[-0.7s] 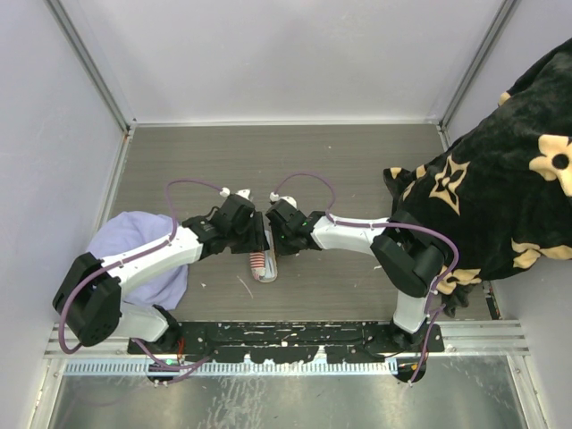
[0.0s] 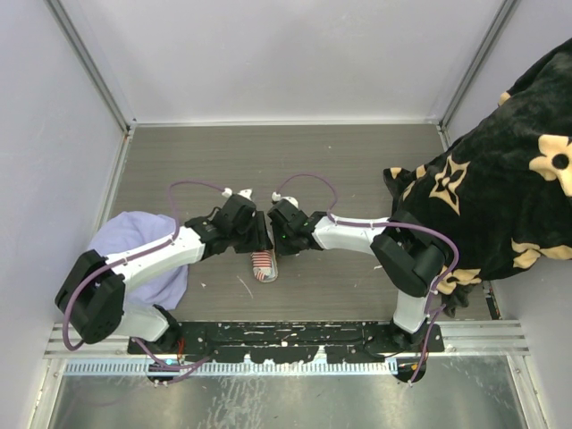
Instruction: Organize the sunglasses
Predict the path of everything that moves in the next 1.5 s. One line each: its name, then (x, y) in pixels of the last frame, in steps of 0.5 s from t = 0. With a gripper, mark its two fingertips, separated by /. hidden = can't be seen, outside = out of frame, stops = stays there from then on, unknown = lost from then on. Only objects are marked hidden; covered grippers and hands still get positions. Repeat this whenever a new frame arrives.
robot's left gripper: (259, 248)/(272, 246) (259, 252)/(272, 250) (217, 220)/(242, 219) (163, 234)/(197, 231)
robot's right gripper: (275, 254)/(279, 253) (275, 252)/(279, 251) (296, 213)/(306, 211) (344, 216)/(375, 209)

